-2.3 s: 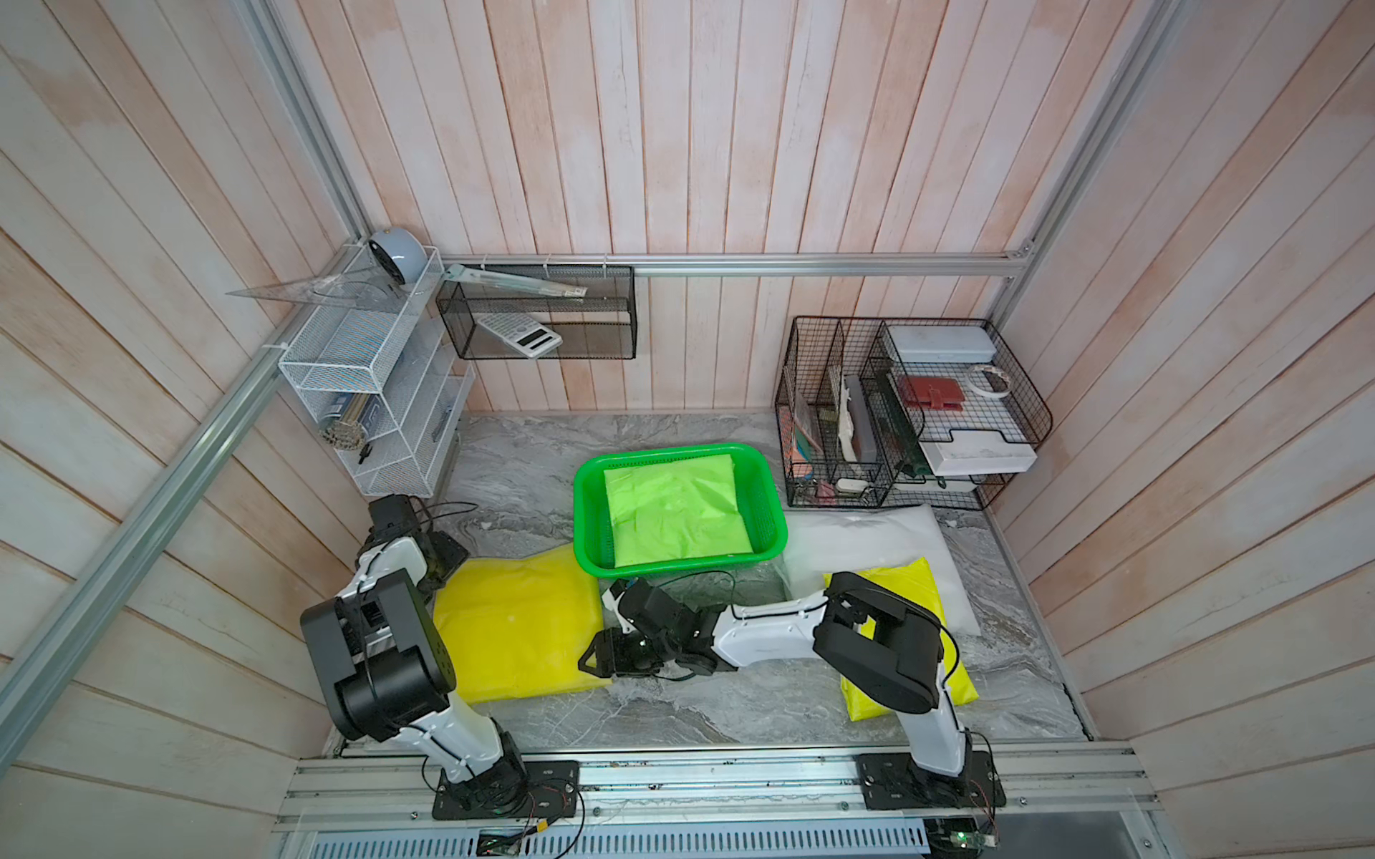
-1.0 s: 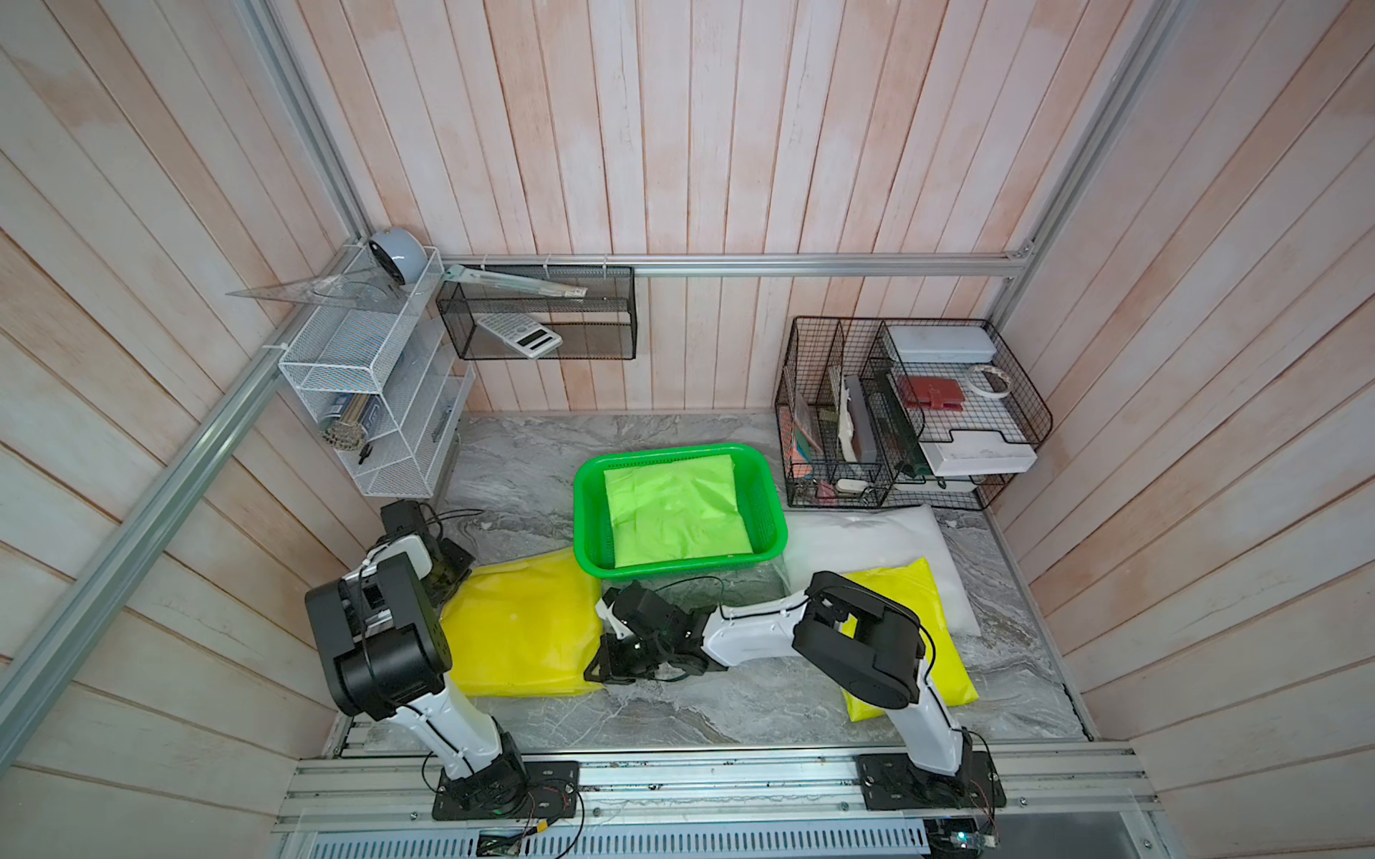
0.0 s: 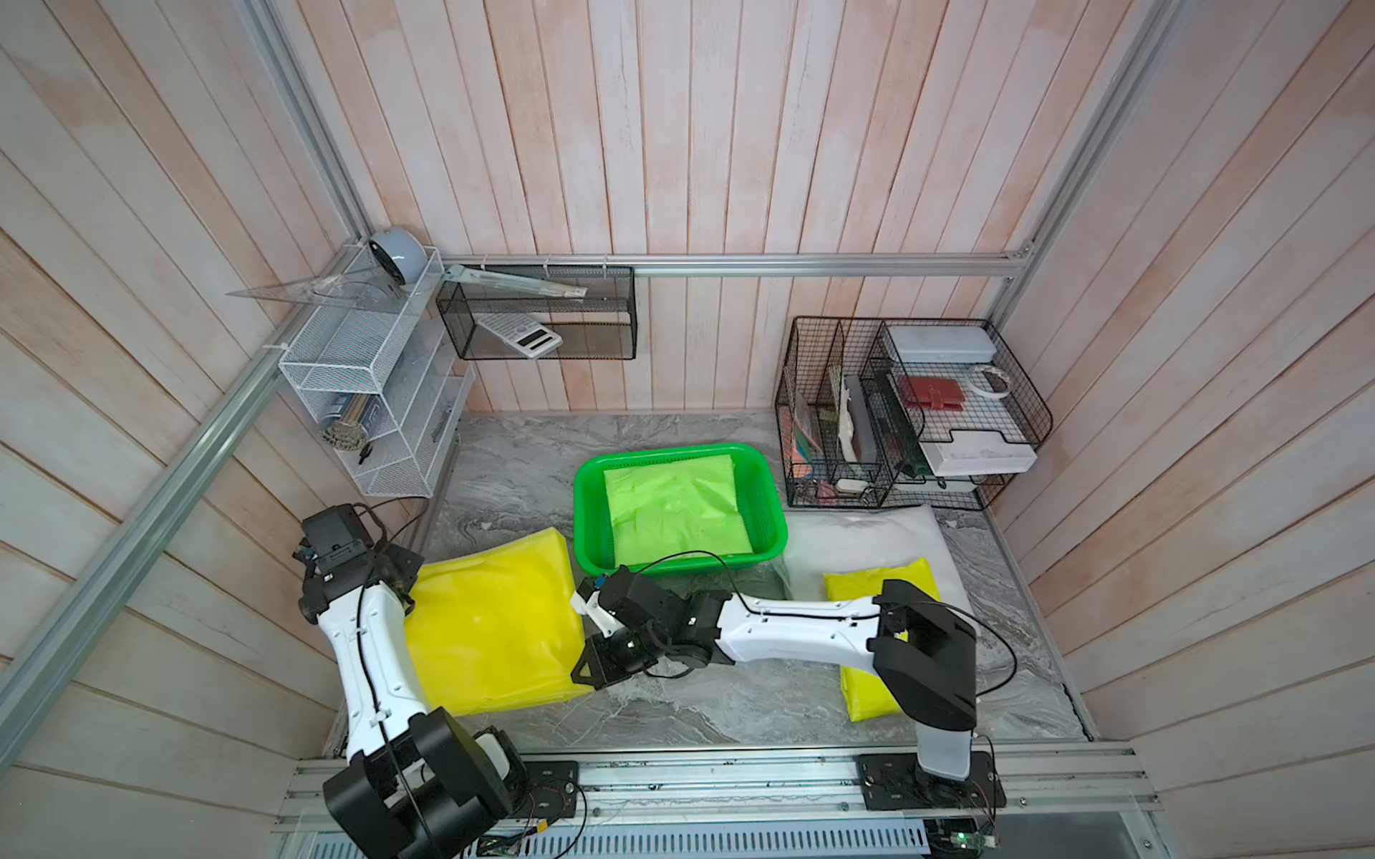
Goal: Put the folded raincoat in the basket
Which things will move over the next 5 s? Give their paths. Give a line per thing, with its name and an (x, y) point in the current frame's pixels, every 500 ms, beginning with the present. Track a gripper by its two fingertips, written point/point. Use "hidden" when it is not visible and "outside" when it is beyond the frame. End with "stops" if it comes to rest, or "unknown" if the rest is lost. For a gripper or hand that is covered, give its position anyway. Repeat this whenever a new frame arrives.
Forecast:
large yellow folded raincoat: (492, 625) (559, 577) (626, 528) (682, 492) (682, 497) stops
robot's left gripper: (396, 581)/(397, 579) (458, 483)/(459, 482) (585, 443)/(586, 443) (611, 453)/(613, 452) (612, 456)/(615, 454) (590, 449)/(613, 438) (612, 443)/(624, 437) (641, 519)/(642, 519) (637, 527)/(638, 527) (626, 503)/(639, 497) (550, 553)/(592, 524)
robot's right gripper: (572, 679)/(574, 678) (647, 571)/(648, 571) (740, 524)/(741, 525) (751, 530)/(752, 531) (750, 538)/(751, 539) (746, 535)/(759, 545) (764, 488)/(777, 493) (716, 462)/(719, 464) (727, 462)/(731, 463) (736, 444)/(752, 450) (823, 534)/(857, 540)

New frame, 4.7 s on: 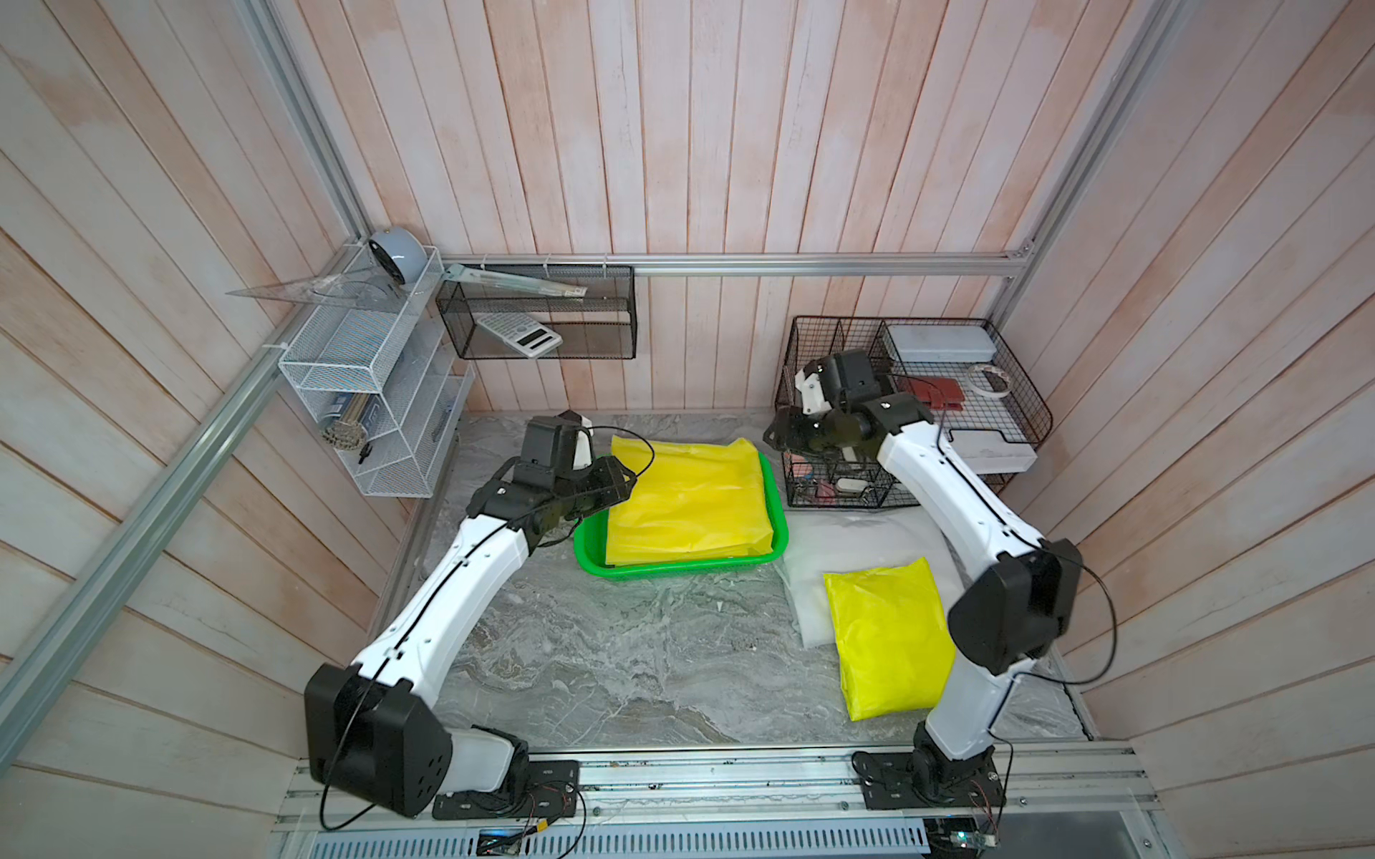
small bright yellow folded raincoat: (896, 640) (896, 640) (896, 640) (896, 640) (896, 640) (897, 642) (901, 647) (857, 652) (791, 651) (740, 652) (718, 657)
robot's left gripper: (614, 488)/(635, 479) (539, 566)/(582, 536) (568, 599)/(601, 572) (690, 619)/(729, 614) (808, 589)/(848, 596) (819, 583)/(855, 592) (839, 588)/(846, 589) (814, 598)/(815, 598) (718, 589)/(719, 589) (675, 605)/(676, 605) (648, 611)/(650, 611)
robot's right gripper: (763, 438)/(788, 444) (840, 576)/(876, 582) (812, 594)/(854, 595) (877, 571)/(917, 590) (895, 581)/(931, 607) (893, 580)/(928, 607) (892, 581)/(927, 607) (885, 576)/(918, 600) (831, 592)/(859, 607) (794, 632)/(824, 640) (788, 673)/(819, 683)

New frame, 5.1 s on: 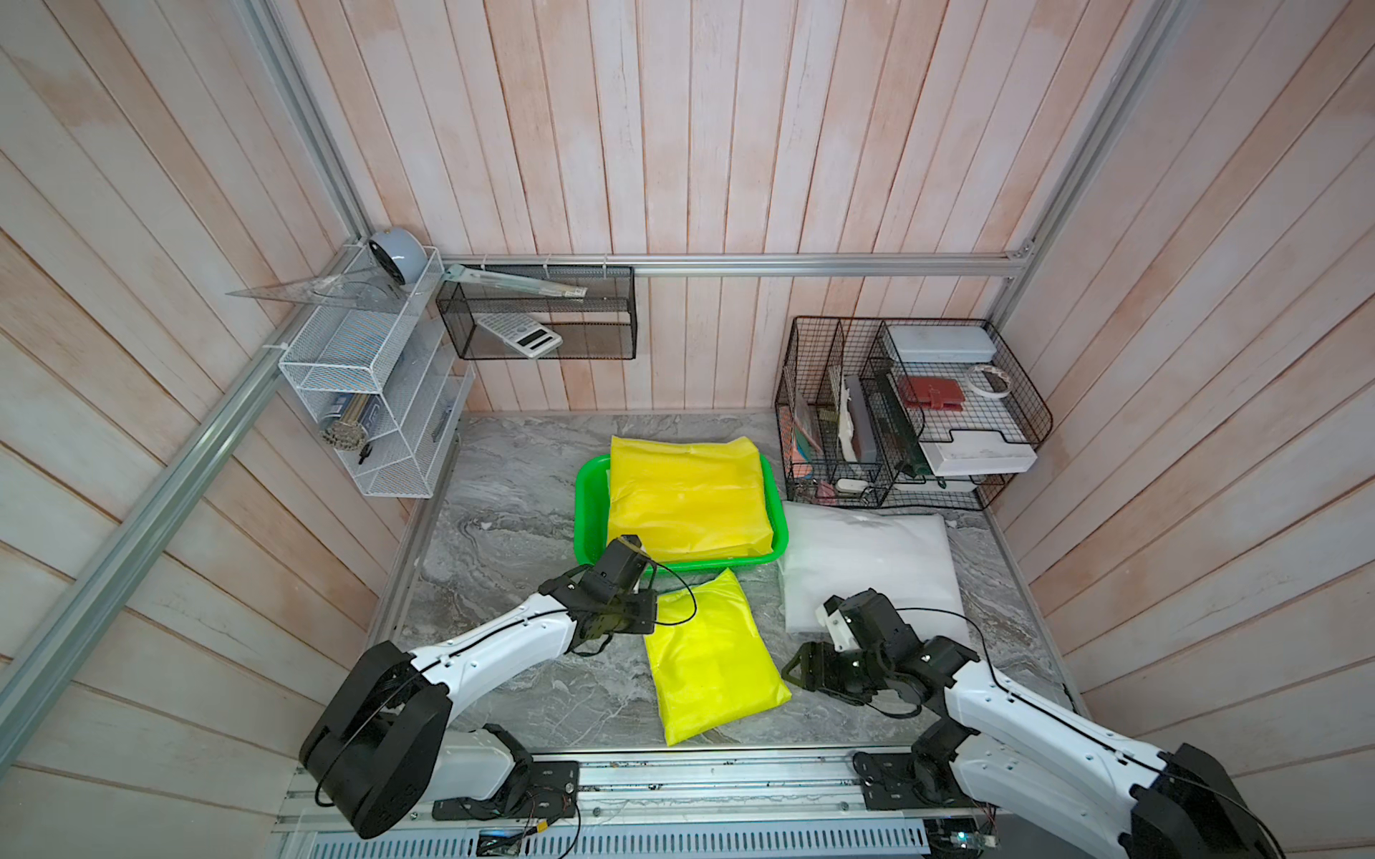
small bright yellow folded raincoat: (713, 657) (703, 659) (701, 659) (700, 659) (700, 660) (699, 655) (690, 592) (688, 505) (679, 489) stops
robot's left gripper: (645, 612)/(646, 612) (637, 617)/(638, 617) (638, 618)/(639, 618) (638, 618)/(639, 618) (638, 618)/(639, 618) (635, 615)/(636, 615) (621, 572)/(623, 572) (619, 457)/(620, 456) (635, 449)/(636, 449) (619, 457)/(639, 451) (592, 437)/(620, 429)
robot's right gripper: (783, 674)/(813, 685) (760, 669)/(784, 680) (755, 677)/(778, 688) (760, 691)/(770, 696) (764, 693)/(766, 694) (765, 698)/(766, 698) (756, 645)/(757, 646) (747, 524)/(748, 525) (731, 526)/(732, 527) (731, 525)/(738, 530) (770, 491)/(787, 503)

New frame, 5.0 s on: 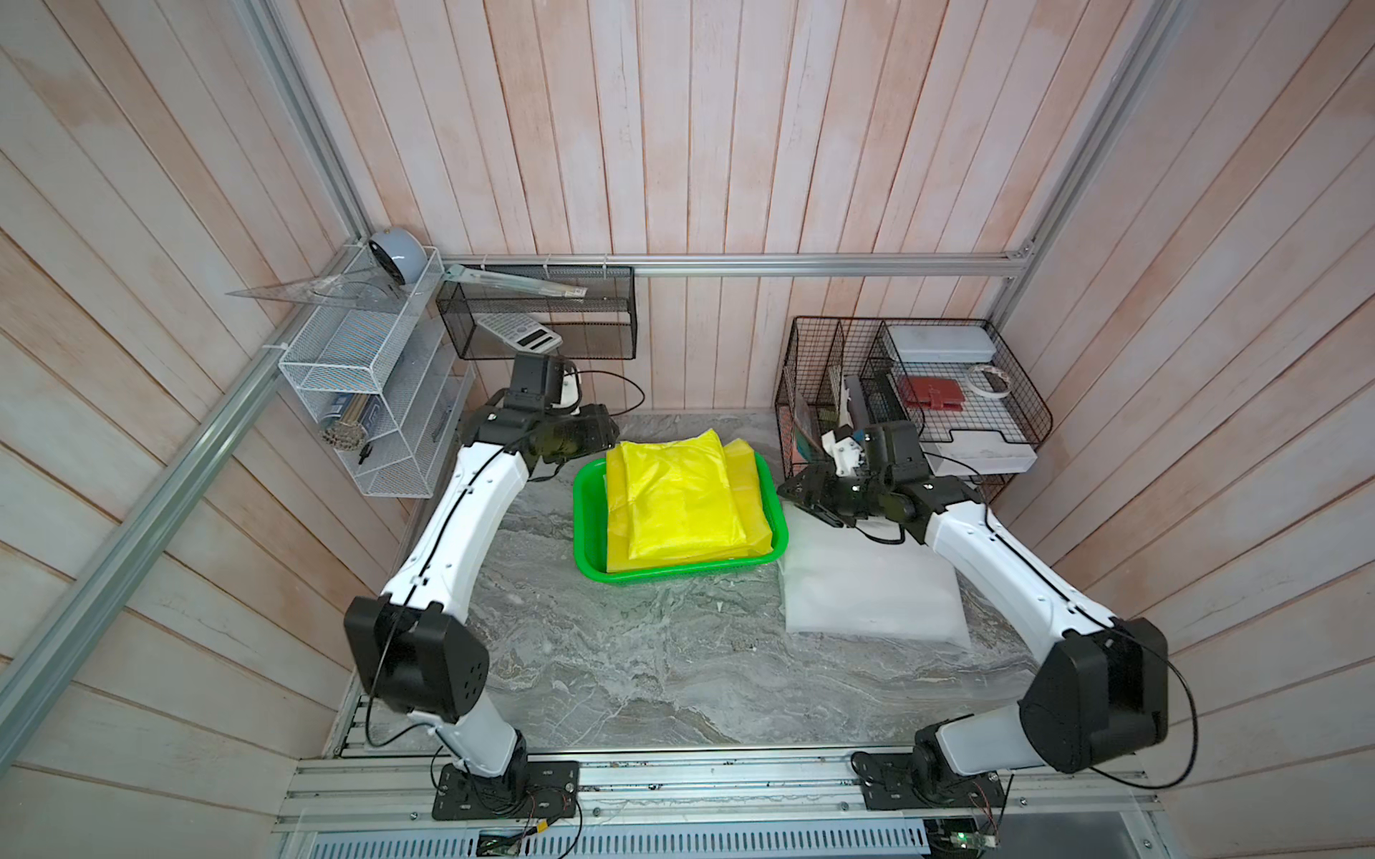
white folded raincoat: (870, 573) (870, 573) (871, 577) (865, 611) (831, 657) (769, 672) (766, 674) (761, 674) (740, 672) (718, 672) (717, 672)
robot's left gripper: (590, 440)/(618, 432) (609, 587)/(634, 578) (603, 598)/(627, 590) (602, 607)/(626, 598) (604, 611)/(628, 601) (609, 630)/(631, 618) (616, 627)/(638, 615) (631, 632)/(657, 618) (633, 625)/(661, 611) (603, 634)/(635, 621) (612, 634)/(642, 622)
robot's right gripper: (777, 491)/(794, 503) (797, 587)/(817, 596) (792, 560)/(806, 567) (783, 608)/(796, 614) (757, 670)/(771, 674) (681, 688)/(696, 689) (677, 681)/(702, 677) (787, 661)/(812, 665) (756, 665)/(775, 670) (739, 666)/(758, 669) (741, 670)/(761, 671)

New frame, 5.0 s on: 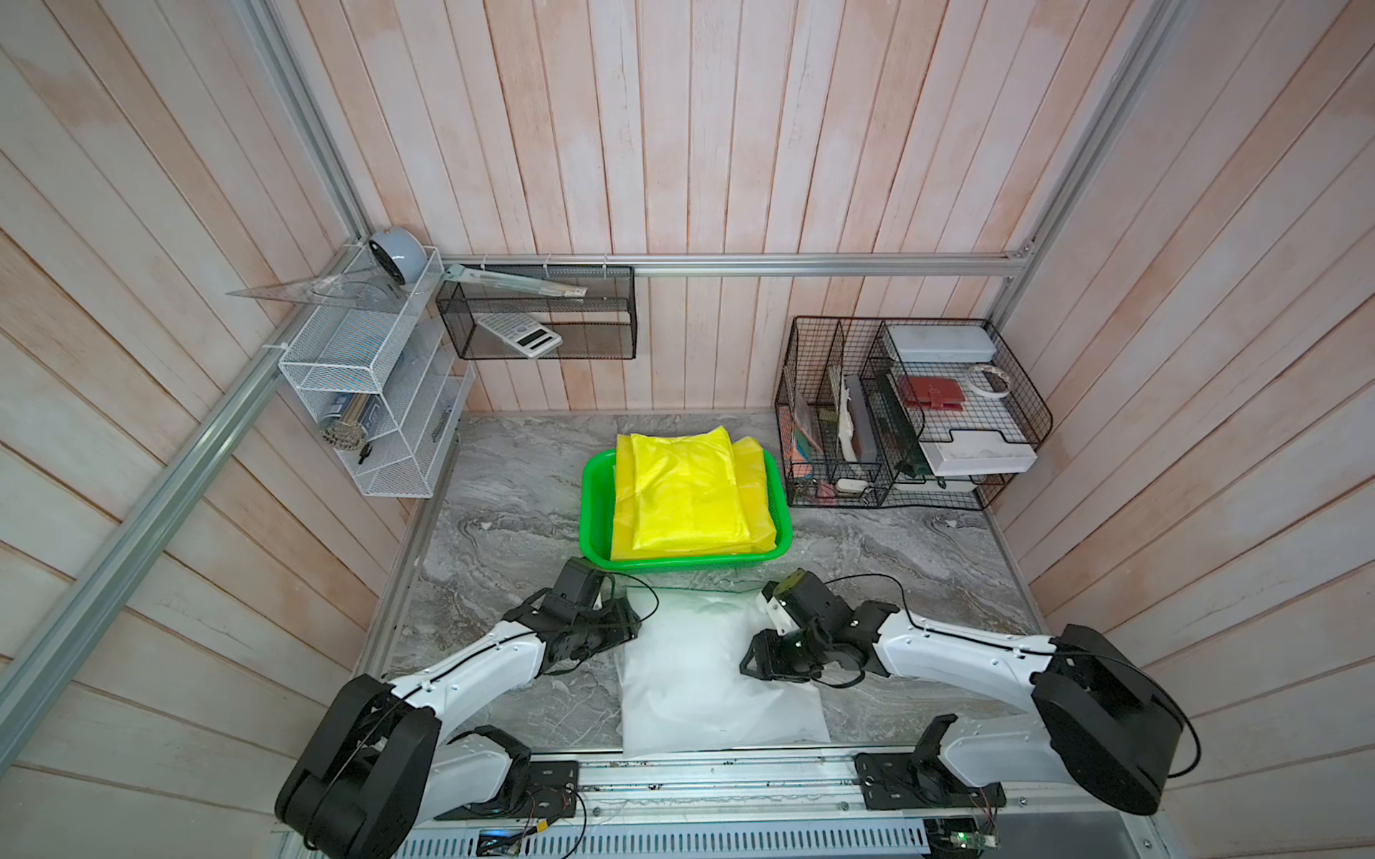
white folded raincoat: (718, 672) (716, 668) (715, 668) (707, 664) (703, 664) (702, 664) (701, 664) (698, 664) (694, 617) (686, 508) (685, 487)
robot's left gripper: (610, 636)/(640, 623) (629, 624)/(649, 615) (638, 622)/(639, 622) (625, 624)/(627, 623) (619, 628)/(621, 627) (619, 629)/(621, 628) (618, 628)/(620, 627) (609, 625)/(611, 624) (608, 572)/(609, 571) (607, 468)/(609, 467) (620, 443)/(621, 443)
robot's right gripper: (741, 670)/(761, 671) (741, 671)/(760, 672) (743, 671)/(766, 672) (768, 660)/(800, 662) (788, 694)/(820, 702) (783, 695)/(795, 702) (792, 695)/(794, 696) (787, 688)/(789, 689) (777, 652)/(779, 653) (760, 532)/(761, 533) (741, 504)/(743, 505)

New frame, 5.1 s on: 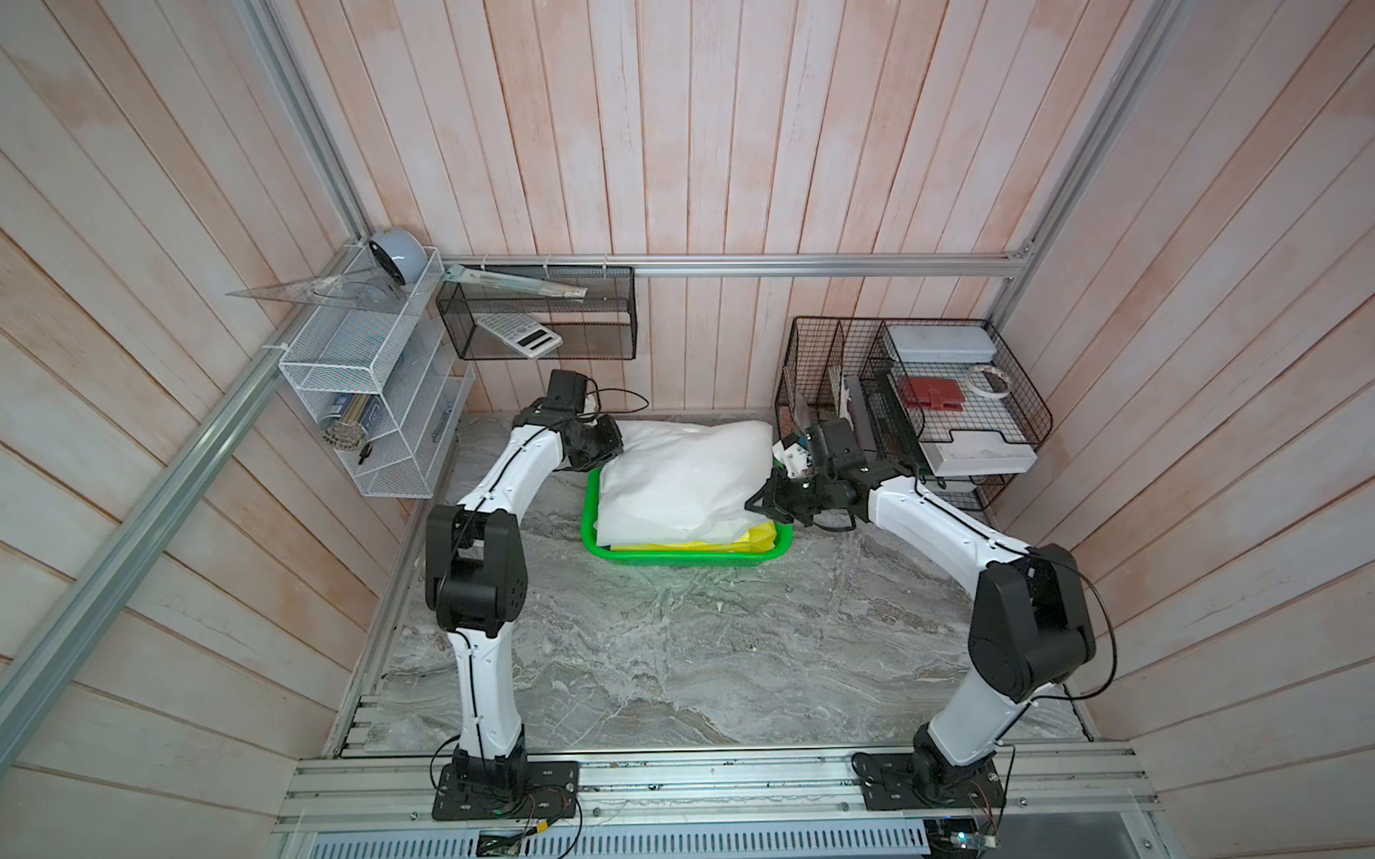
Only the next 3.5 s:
robot's left gripper: (620, 450)/(622, 449) (610, 458)/(632, 445) (570, 448)/(596, 433) (552, 546)/(578, 531) (480, 572)/(521, 551) (487, 563)/(532, 551) (497, 536)/(546, 527) (485, 525)/(537, 511)
robot's right gripper: (745, 506)/(747, 507) (746, 508)/(766, 520) (782, 485)/(802, 493) (778, 531)/(801, 532) (888, 547)/(933, 557) (907, 548)/(952, 562) (891, 527)/(931, 536) (880, 519)/(931, 529)

